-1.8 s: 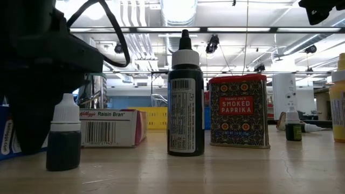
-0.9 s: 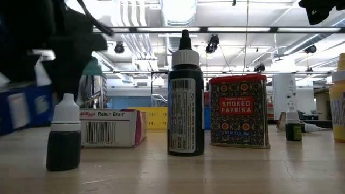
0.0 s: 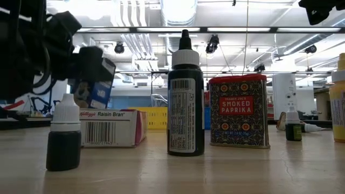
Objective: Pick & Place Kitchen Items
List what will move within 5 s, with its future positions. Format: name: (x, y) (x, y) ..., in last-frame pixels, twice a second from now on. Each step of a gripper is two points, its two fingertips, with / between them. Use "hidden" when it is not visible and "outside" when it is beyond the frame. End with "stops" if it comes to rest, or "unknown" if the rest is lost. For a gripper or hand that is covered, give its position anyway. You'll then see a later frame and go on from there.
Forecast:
blue Frosted Flakes cereal box: (92, 86) (89, 96) (87, 100) (86, 101) (85, 100) stops
robot's left gripper: (94, 77)/(113, 78) (91, 88)/(110, 90) (91, 91)/(110, 93) (89, 93)/(111, 95) (88, 90)/(110, 91) (89, 85)/(109, 88) (90, 76)/(110, 81) (97, 48)/(117, 54) outside (150, 7)/outside (142, 26)/(176, 0)

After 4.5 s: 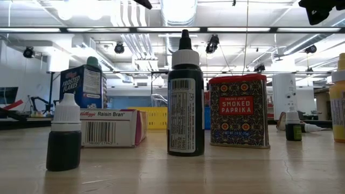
robot's left gripper: (150, 7)/outside (142, 26)/(176, 0) (93, 62)/(144, 58) (109, 78)/(159, 69) (88, 87)/(148, 83) (87, 95)/(146, 93) (86, 103)/(146, 101) (84, 108)/(144, 107) (86, 110)/(146, 109) (89, 107)/(147, 105) (94, 108)/(151, 104)

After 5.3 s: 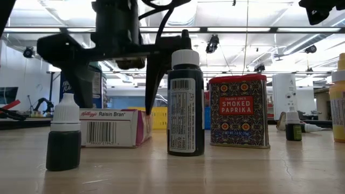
purple Raisin Bran cereal box: (114, 128) (110, 128) (108, 127) (113, 122) (132, 104) (150, 83) (165, 51) (160, 15) (97, 0) (80, 36) (98, 63)
robot's left gripper: (93, 117)/(150, 113) (89, 137)/(146, 133) (91, 139)/(143, 136) (102, 130)/(146, 126) (127, 104)/(161, 98) (147, 97)/(180, 90) (164, 66)/(196, 57) (154, 27)/(185, 17) (98, 12)/outside (78, 61)/(86, 47) (100, 83)/(119, 75)

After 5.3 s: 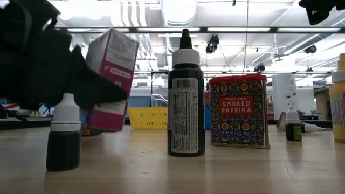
purple Raisin Bran cereal box: (109, 80) (109, 94) (108, 93) (106, 92) (105, 92) (107, 92) (110, 93) (112, 94) (113, 94) (115, 93) (116, 91)
small dark dropper bottle with white cap: (64, 134) (64, 134) (66, 134) (68, 134) (70, 135) stops
robot's left gripper: (104, 96)/(125, 92) (105, 113)/(127, 109) (103, 120)/(128, 118) (106, 99)/(131, 99) (108, 102)/(133, 103) (112, 105)/(137, 107) (113, 101)/(138, 102) (114, 105)/(140, 107) (117, 108)/(143, 109) (119, 102)/(146, 99) (124, 94)/(149, 90)

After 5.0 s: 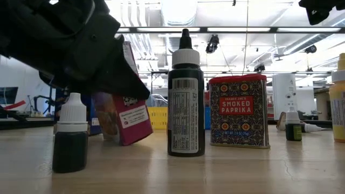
purple Raisin Bran cereal box: (116, 91) (121, 89) (127, 93) (131, 96) (135, 96) (139, 96) (143, 95) (145, 95) (146, 96) (148, 97) (149, 94)
robot's left gripper: (124, 94)/(149, 90) (128, 98)/(154, 95) (133, 97)/(158, 94) (136, 99)/(161, 91) (138, 109)/(164, 101) (144, 100)/(170, 90) (145, 101)/(170, 92) (148, 98)/(174, 89) (148, 100)/(174, 90) (150, 100)/(173, 92) (151, 99)/(174, 91)

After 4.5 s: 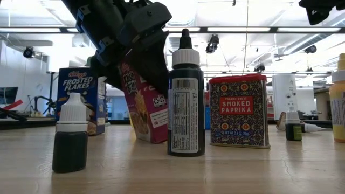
purple Raisin Bran cereal box: (148, 97) (149, 94) (150, 91) (151, 88) (153, 92) (155, 95) (157, 96) (158, 98) (158, 99) (160, 100) (162, 100)
robot's left gripper: (150, 100)/(173, 92) (151, 99)/(174, 91) (149, 101)/(173, 91) (148, 89)/(172, 78) (148, 97)/(171, 87) (152, 95)/(175, 83) (153, 94)/(176, 84) (154, 98)/(177, 91) (154, 100)/(177, 94) (154, 109)/(175, 105) (156, 106)/(178, 99)

